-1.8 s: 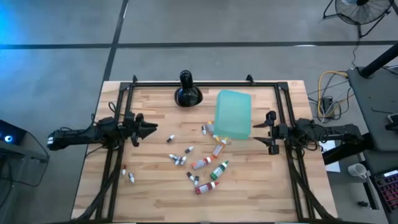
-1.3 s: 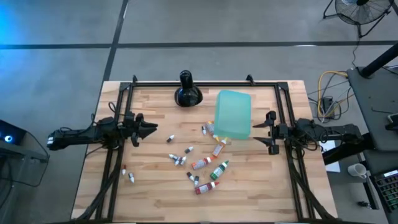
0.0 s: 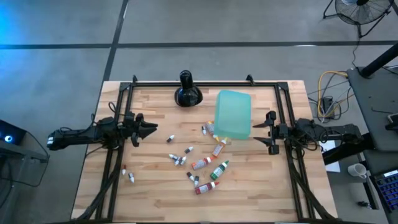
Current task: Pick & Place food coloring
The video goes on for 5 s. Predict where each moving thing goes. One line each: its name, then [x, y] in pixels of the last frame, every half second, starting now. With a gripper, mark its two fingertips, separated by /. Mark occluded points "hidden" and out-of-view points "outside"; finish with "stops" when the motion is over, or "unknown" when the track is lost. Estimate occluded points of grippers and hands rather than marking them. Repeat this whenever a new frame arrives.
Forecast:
robot's left gripper: [158, 127]/[158, 129] [158, 127]/[158, 129] [158, 127]/[158, 129] [158, 127]/[158, 129] [158, 127]/[158, 129] [156, 119]/[155, 119] [148, 105]/[147, 104] [155, 103]/[153, 103] [171, 129]/[172, 130] [181, 132]/[182, 135] [190, 121]/[192, 124]
robot's right gripper: [253, 137]/[252, 127] [253, 137]/[252, 127] [253, 137]/[252, 128] [253, 137]/[252, 128] [253, 137]/[252, 128] [256, 134]/[253, 127] [277, 123]/[274, 114] [256, 119]/[254, 114] [255, 115]/[251, 116] [252, 112]/[251, 113] [261, 109]/[266, 111]

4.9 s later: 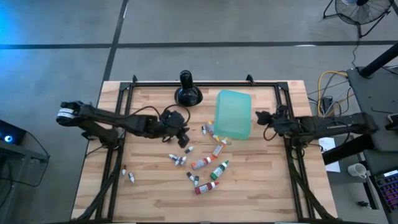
translucent teal plastic bin: [233, 114] [233, 114] [233, 114] [233, 114] [233, 114] [233, 113] [233, 113] [234, 114] [235, 116] [237, 120] [239, 124]
robot's left gripper: [188, 124]/[190, 126] [200, 117]/[202, 120] [214, 118]/[216, 121] [219, 126]/[220, 128] [216, 124]/[218, 126] [216, 125]/[218, 128] [217, 128]/[218, 131] [219, 134]/[221, 136] [221, 139]/[223, 141] [226, 136]/[227, 138] [227, 142]/[229, 144]
robot's right gripper: [257, 111]/[261, 112] [257, 113]/[262, 115] [254, 118]/[260, 120] [250, 122]/[255, 123] [247, 124]/[253, 124] [252, 108]/[257, 110] [251, 95]/[256, 97] [244, 88]/[249, 89] [238, 92]/[244, 92] [245, 95]/[250, 94] [247, 103]/[253, 102]

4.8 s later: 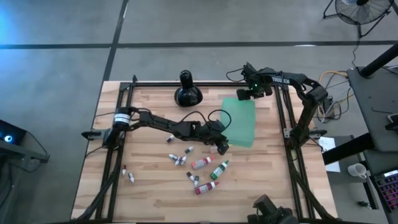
translucent teal plastic bin: [238, 122] [240, 126] [239, 128] [238, 129] [235, 131] [231, 133] [229, 133] [231, 137] [246, 122] stops
small white-capped bottle: hidden hidden hidden hidden hidden hidden hidden hidden [251, 93] [263, 93] [264, 92]
robot's left gripper: [226, 139]/[228, 142] [226, 142]/[227, 144] [225, 144]/[227, 147] [224, 144]/[226, 146] [221, 141]/[223, 143] [215, 136]/[217, 139] [204, 133]/[206, 136] [196, 135]/[198, 137] [194, 138]/[196, 140] [190, 134]/[192, 137] [188, 133]/[190, 134]
robot's right gripper: [247, 100]/[253, 99] [242, 105]/[247, 104] [239, 108]/[244, 107] [238, 109]/[242, 108] [239, 125]/[242, 123] [235, 130]/[237, 128] [232, 132]/[235, 129] [217, 144]/[220, 141] [220, 143]/[224, 140] [244, 135]/[247, 129] [251, 104]/[257, 102]

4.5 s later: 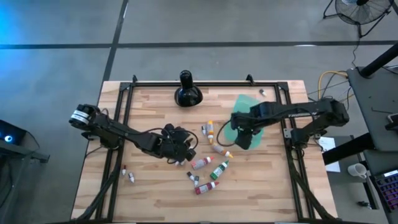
small white-capped bottle: [263, 93] [264, 92] [265, 91] [266, 90] [266, 90] [266, 90] [263, 89] [258, 87] [252, 86] [249, 105] [247, 112]
robot's left gripper: [190, 134]/[192, 137] [188, 133]/[190, 134] [176, 133]/[178, 135] [166, 137]/[169, 138] [162, 133]/[165, 134] stops
robot's right gripper: [244, 135]/[247, 129] [251, 104]/[257, 102] [262, 89]/[269, 89] [261, 94]/[267, 92] [262, 91]/[267, 89] [262, 91]/[267, 89] [261, 93]/[265, 91] [261, 93]/[262, 92] [250, 86]/[252, 85] [245, 106]/[246, 105] [243, 113]/[244, 112]

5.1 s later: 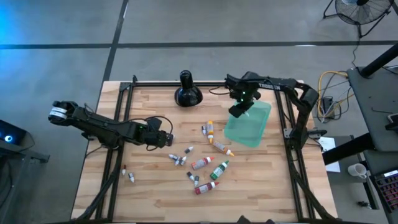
orange food coloring bottle: [223, 148] [223, 148] [223, 148] hidden hidden hidden hidden hidden hidden [279, 187] [277, 190]
robot's left gripper: [164, 132]/[167, 133] [165, 133]/[168, 134] [166, 132]/[168, 134] [168, 132]/[170, 134] [168, 138]/[171, 139] [168, 139]/[171, 141] [168, 140]/[170, 142] [168, 140]/[170, 142] [170, 139]/[172, 141] stops
robot's right gripper: [243, 113]/[244, 112] [246, 109]/[250, 105] [235, 117]/[238, 110] [231, 149]/[233, 141] [228, 158]/[232, 151] [225, 158]/[230, 152] [225, 159]/[229, 153] [226, 159]/[229, 156] [257, 178]/[261, 175] [282, 195]/[285, 192] [281, 203]/[284, 199]

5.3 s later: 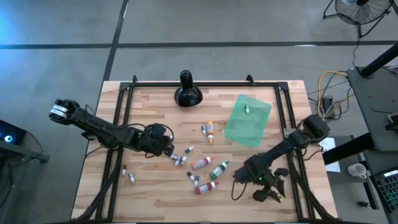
green food coloring bottle: [219, 170] [219, 170] [219, 170] [219, 170] [219, 170] [219, 170] [219, 170] [219, 170] [219, 170] [224, 170] [250, 168]
robot's right gripper: [281, 203]/[284, 200] [281, 203]/[285, 198] [277, 203]/[281, 197] [273, 199]/[276, 193] [262, 196]/[267, 185] [237, 174]/[233, 162] [228, 169]/[221, 159] [227, 170]/[221, 161] [226, 169]/[222, 162] [234, 167]/[232, 164] [259, 176]/[261, 173]

